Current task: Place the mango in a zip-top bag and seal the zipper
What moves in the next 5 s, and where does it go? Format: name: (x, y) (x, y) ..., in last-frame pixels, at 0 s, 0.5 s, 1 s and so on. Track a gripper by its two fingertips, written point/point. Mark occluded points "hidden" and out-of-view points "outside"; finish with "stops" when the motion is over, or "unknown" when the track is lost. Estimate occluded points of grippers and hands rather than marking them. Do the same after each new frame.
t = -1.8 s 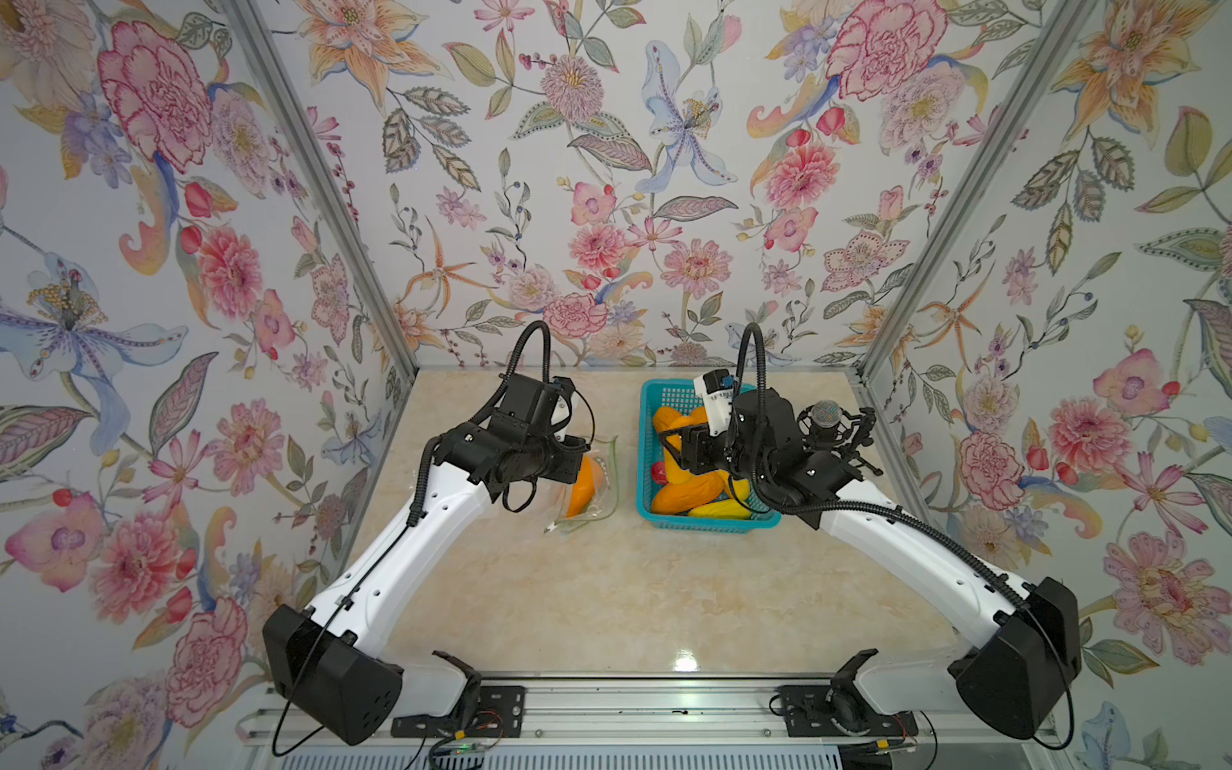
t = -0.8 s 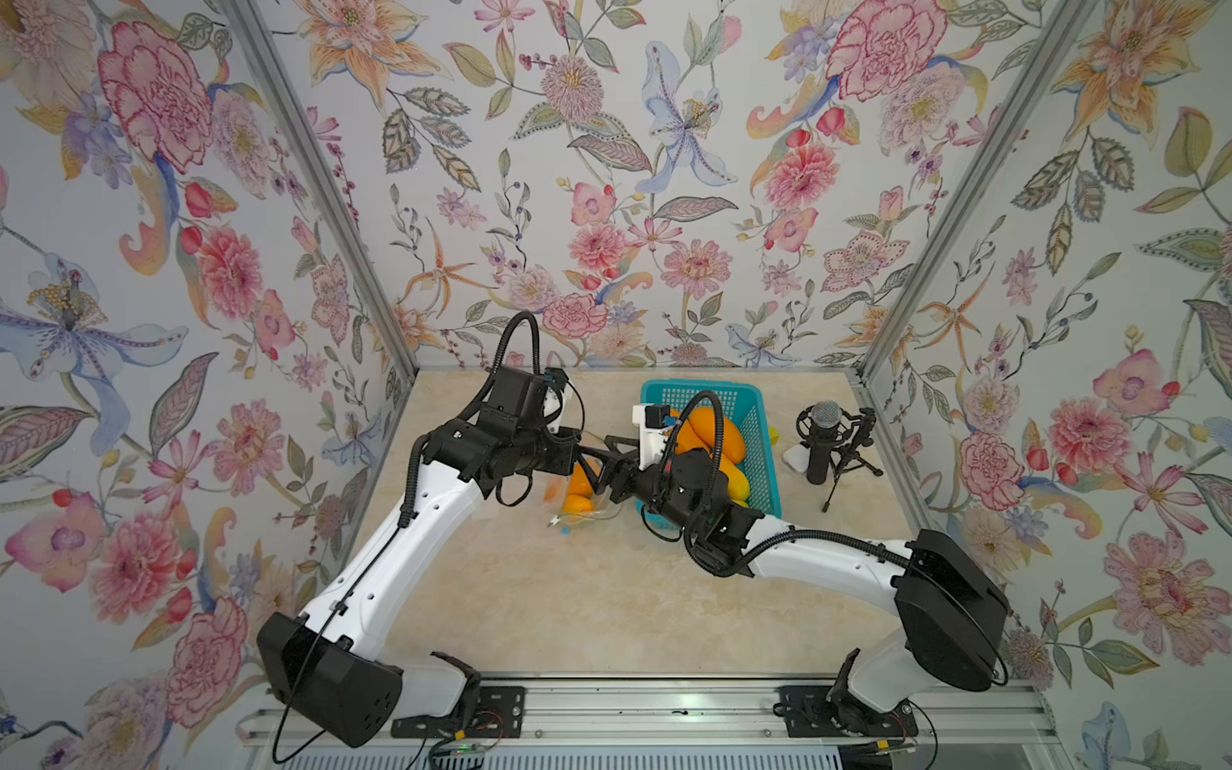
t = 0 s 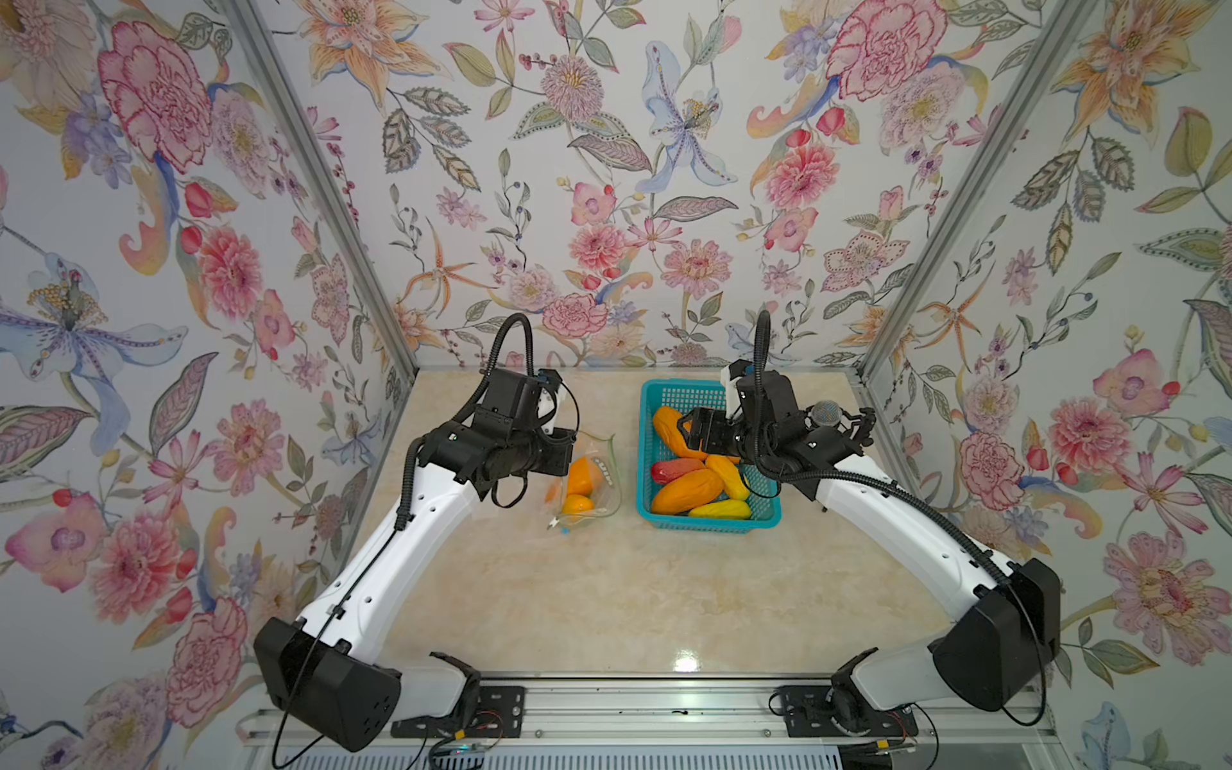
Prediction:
slender orange mango: (576, 504) (576, 504) (576, 504) (576, 505) (576, 506) (576, 506) (572, 508) (575, 507) (573, 506) (564, 505) (549, 483)
small yellow-orange mango: (583, 475) (583, 475) (583, 475) (583, 477) (582, 478) (581, 479) (576, 483) (566, 488) (553, 492) (546, 493) (543, 474)
long orange mango: (678, 431) (678, 431) (678, 431) (672, 435) (665, 440) (658, 445) (610, 508) (596, 492) (593, 483) (599, 490) (591, 468)
robot's left gripper: (567, 448)/(568, 448) (566, 452)/(567, 453) (565, 453)/(566, 453) (563, 452)/(564, 453) (563, 453)/(564, 453) (564, 456)/(565, 456) (562, 457)/(564, 457) (567, 456)/(568, 456) (570, 456)/(571, 456) (571, 447)/(572, 448) (548, 418)/(549, 418)
robot's right gripper: (681, 423)/(717, 429) (675, 419)/(710, 420) (667, 439)/(700, 437) (666, 451)/(692, 447) (673, 412)/(701, 408) (647, 460)/(671, 460) (600, 526)/(619, 528) (582, 507)/(600, 519) (576, 465)/(595, 490) (604, 452)/(619, 480) (653, 425)/(669, 443)

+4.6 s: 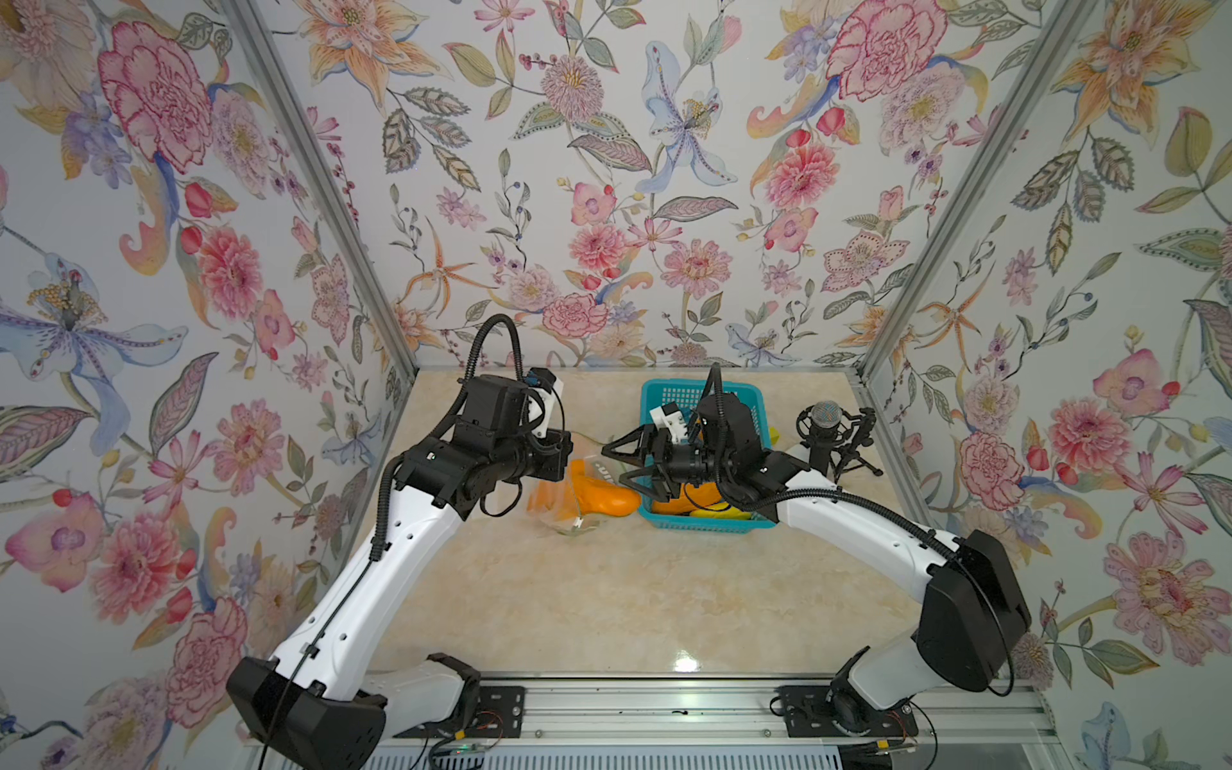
slender orange mango: (562, 504) (548, 483) (545, 483) (551, 486) (594, 498) (558, 507) (544, 512) stops
small yellow-orange mango: (545, 493) (541, 474) (530, 475) (544, 479) (590, 482) (560, 484) stops
long orange mango: (601, 493) (590, 468) (588, 469) (595, 470) (600, 474) (548, 495) (526, 514) stops
robot's left gripper: (570, 446)/(571, 446) (548, 417)/(549, 417) (550, 418)/(551, 418) (552, 421)/(553, 421) (554, 438)/(555, 438) (539, 417)/(540, 417) (550, 440)/(551, 440) stops
robot's right gripper: (604, 452)/(620, 478) (659, 428)/(676, 445) (599, 465)/(620, 467) (600, 450)/(621, 449) (615, 426)/(616, 426) (616, 442)/(617, 442) (631, 478)/(654, 477) (708, 450)/(739, 452) (709, 429)/(745, 426) (703, 436)/(736, 430) (695, 441)/(728, 434)

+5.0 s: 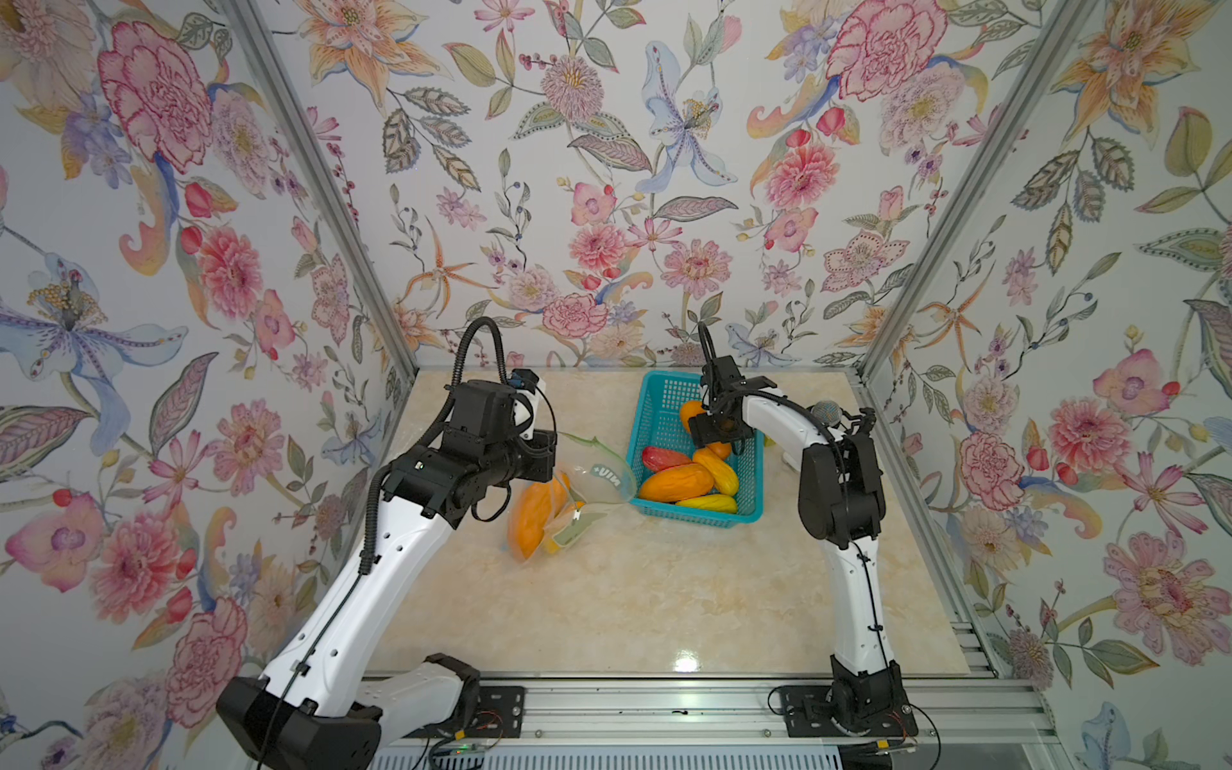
clear zip-top bag with green print: (570, 493) (570, 493) (570, 496) (568, 497) (585, 499) (587, 502) (587, 504) (587, 504) (587, 501) (587, 481) (585, 462)
slender orange mango: (551, 514) (551, 514) (551, 516) (551, 516) (574, 520) (574, 522) (566, 527) (566, 527) (569, 527) (584, 522) (585, 510)
small yellow-orange mango: (554, 493) (555, 493) (558, 494) (556, 495) (570, 502) (572, 501) (576, 493) (576, 493) (577, 489) (582, 473) (587, 458)
long orange mango: (529, 520) (529, 520) (531, 520) (531, 520) (558, 520) (558, 524) (551, 524) (552, 524) (555, 522) (567, 514) (568, 501)
large plump orange mango: (706, 429) (701, 421) (677, 415) (631, 483) (610, 485) (614, 483) (604, 518) (606, 516) (607, 508) (600, 487) (597, 474)
yellow mango: (716, 472) (711, 469) (714, 455) hidden (714, 447) (714, 447) (714, 447) hidden hidden (714, 447) (714, 447)
robot's left gripper: (554, 445)/(555, 445) (554, 446)/(556, 446) (558, 452)/(559, 453) (563, 451)/(564, 451) (570, 452)/(571, 452) (580, 458)/(581, 458) (580, 458)/(581, 458) (581, 458)/(582, 459) (580, 458)/(582, 458) (541, 437)/(571, 446) (507, 473)/(545, 484)
robot's right gripper: (695, 441)/(728, 435) (698, 436)/(724, 429) (681, 422)/(709, 410) (641, 511)/(663, 487) (619, 510)/(641, 492) (609, 489)/(638, 483) (623, 463)/(651, 457) (617, 470)/(646, 453) (625, 457)/(626, 457) (622, 408)/(623, 408) (626, 396)/(627, 396)

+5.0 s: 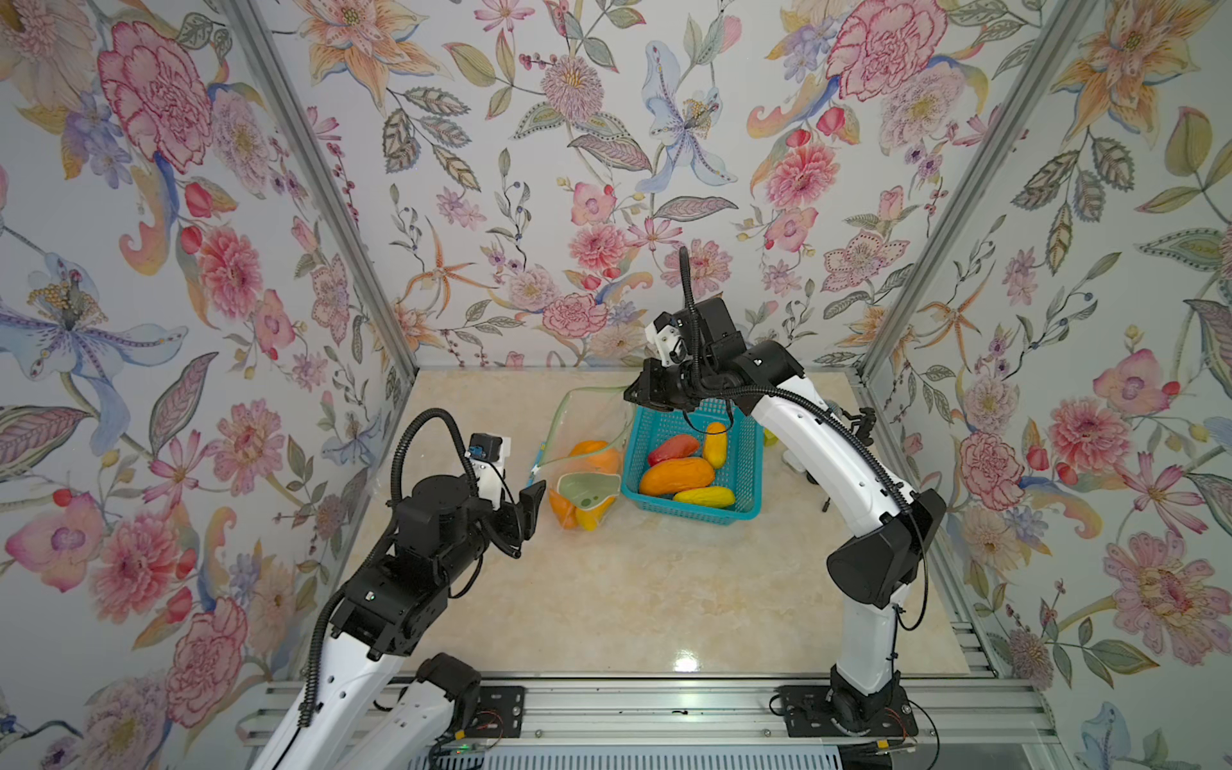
clear zip-top bag with green print: (585, 462) (584, 448) (583, 446) (583, 450) (583, 450) (582, 452) (581, 452) (583, 463) (589, 475) (589, 490) (598, 508)
slender orange mango: (585, 510) (585, 492) (585, 490) (585, 492) (585, 493) (585, 493) (585, 494) (578, 513) (574, 526) (569, 547) (576, 551)
small yellow-orange mango: (587, 458) (594, 437) (595, 438) (595, 450) (595, 455) (593, 455) (593, 454) (585, 471) (586, 482) (579, 509) (584, 522)
long orange mango: (568, 501) (573, 481) (577, 469) (587, 447) (589, 444) (589, 445) (588, 445) (567, 489) (561, 510) (553, 527) (558, 533)
large plump orange mango: (597, 474) (597, 459) (596, 460) (595, 468) (595, 470) (593, 470) (593, 471) (591, 484) (594, 493) (589, 518) (604, 519)
robot's left gripper: (507, 473)/(545, 484) (505, 472)/(547, 488) (510, 472)/(550, 493) (518, 464)/(552, 487) (538, 465)/(557, 480) (529, 471)/(551, 486) (544, 481)/(545, 482) (544, 474)/(545, 474) (553, 477)/(554, 478) (557, 453)/(558, 453) (571, 468)/(572, 469)
robot's right gripper: (626, 395)/(627, 396) (625, 393)/(626, 393) (626, 395)/(627, 395) (618, 407)/(619, 407) (614, 412)/(615, 412) (614, 412)/(614, 412) (615, 409)/(615, 409) (630, 397)/(633, 397) (642, 390)/(653, 390) (642, 395)/(654, 386) (611, 451)/(611, 425)

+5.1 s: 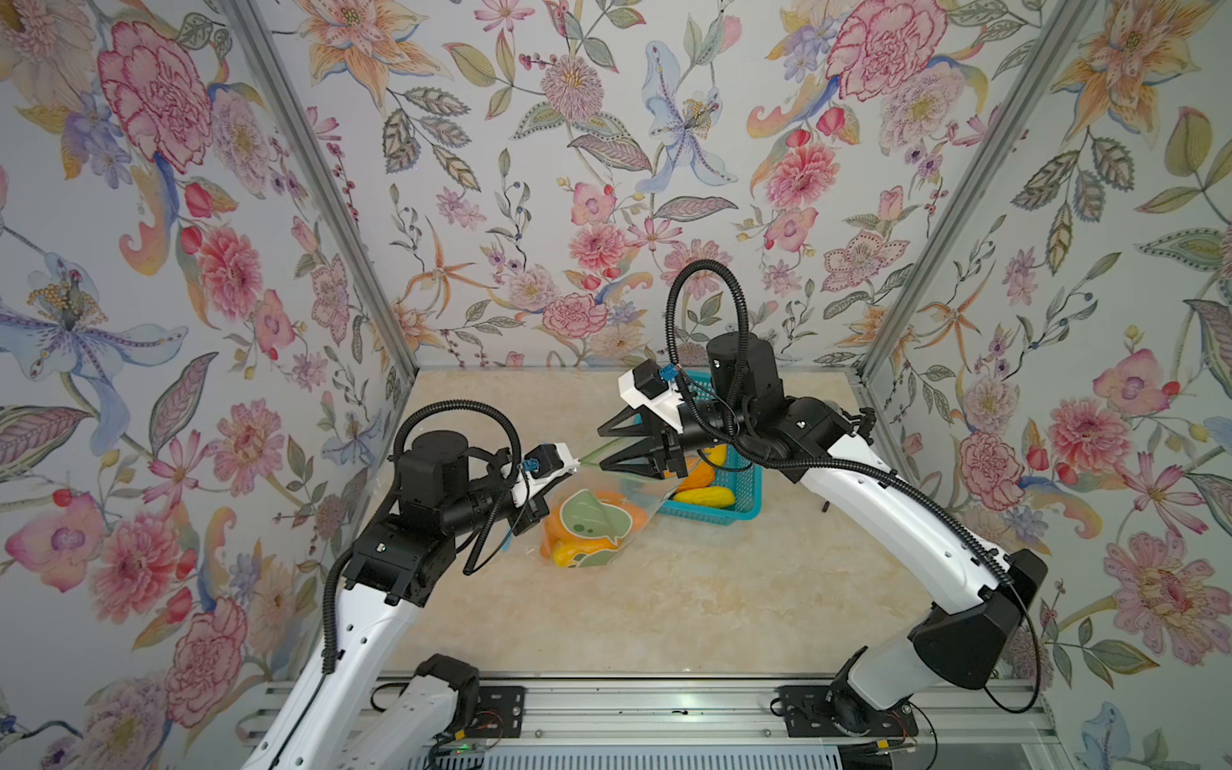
robot's right gripper: (602, 462)/(600, 433) (582, 479)/(579, 451) (573, 474)/(572, 458) (570, 469)/(569, 466) (574, 469)/(574, 465) (577, 464)/(577, 462) (578, 465)/(578, 464) (581, 473)/(581, 471) (582, 472)/(582, 470) (592, 476)/(592, 475) (594, 475)/(594, 473)

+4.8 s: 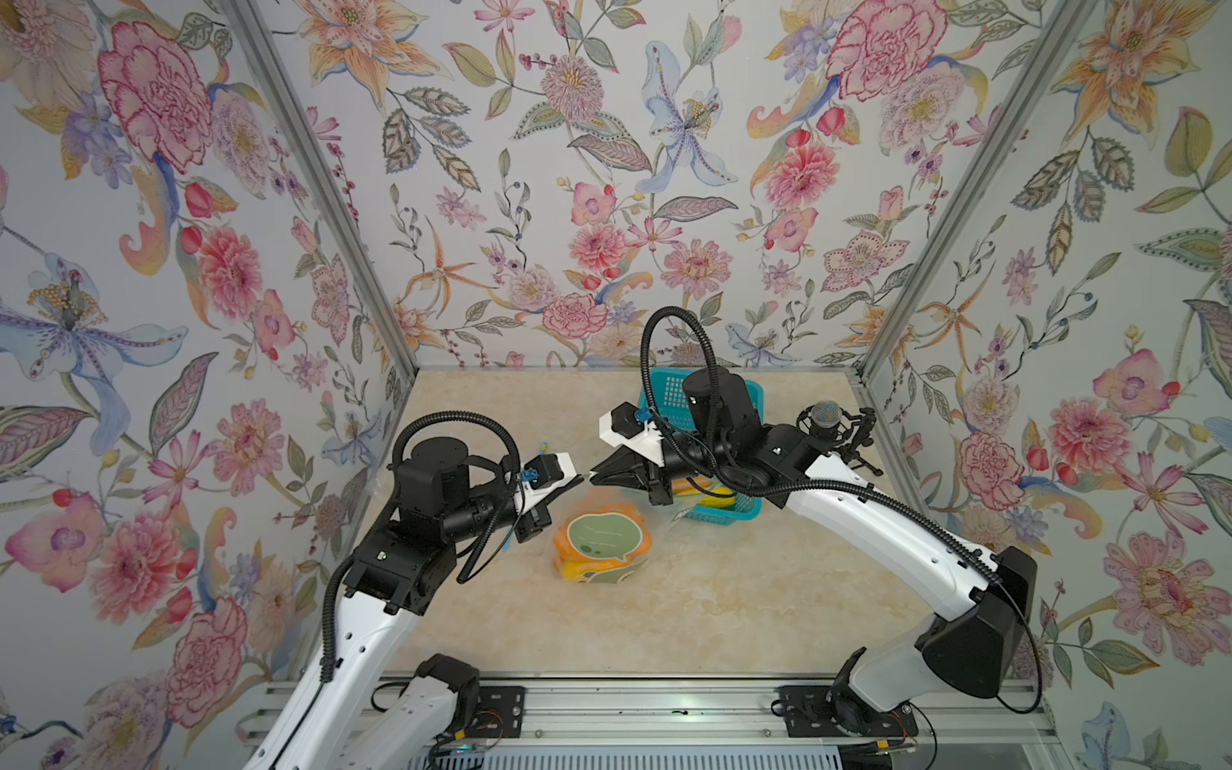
slender orange mango: (589, 564) (591, 564) (594, 567) (593, 569) (591, 566) (591, 566) (595, 566) (601, 567) (607, 570) (615, 572) (619, 571)
long orange mango: (572, 545) (576, 545) (581, 547) (578, 550) (576, 547) (574, 547) (576, 547) (581, 548) (588, 551) (595, 552) (598, 549)
large plump orange mango: (624, 533) (626, 533) (630, 533) (626, 531) (626, 531) (624, 531) (628, 531) (633, 533) (640, 535) (648, 536) (652, 534)
robot's right gripper: (594, 476)/(594, 474) (610, 471)/(610, 469) (617, 472)/(617, 470) (611, 478)/(611, 476) (607, 480)/(607, 478) (606, 481)/(607, 479) (613, 481)/(613, 479) (624, 482)/(624, 480) (646, 483)/(646, 481) (675, 483)/(675, 481) (698, 483)/(699, 482)

